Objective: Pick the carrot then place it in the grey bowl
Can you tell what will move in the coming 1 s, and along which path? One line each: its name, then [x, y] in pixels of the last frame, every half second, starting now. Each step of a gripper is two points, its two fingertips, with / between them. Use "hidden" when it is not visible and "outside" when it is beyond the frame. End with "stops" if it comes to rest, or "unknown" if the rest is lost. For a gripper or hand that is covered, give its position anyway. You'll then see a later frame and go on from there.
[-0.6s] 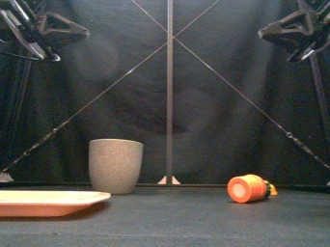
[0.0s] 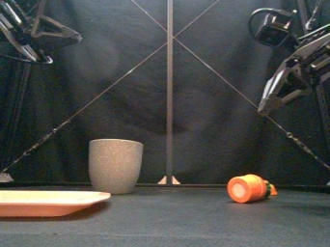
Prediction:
right gripper: [263, 115]/[259, 112] [273, 130]/[251, 141] [263, 165]/[244, 168]

